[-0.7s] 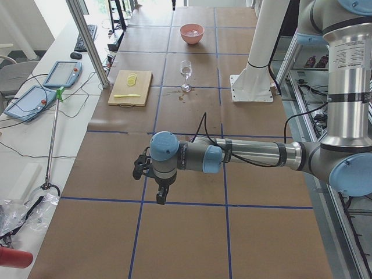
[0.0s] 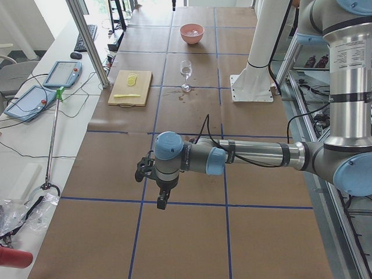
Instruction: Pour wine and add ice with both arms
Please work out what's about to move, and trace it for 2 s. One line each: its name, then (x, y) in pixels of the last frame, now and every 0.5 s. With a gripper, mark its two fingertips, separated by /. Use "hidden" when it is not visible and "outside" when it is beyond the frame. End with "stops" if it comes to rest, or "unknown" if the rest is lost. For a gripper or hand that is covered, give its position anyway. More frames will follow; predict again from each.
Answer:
robot's left gripper: (163, 205)/(170, 185) (163, 202)/(170, 182) (170, 200)/(176, 180) (174, 203)/(180, 182) (174, 203)/(180, 183)

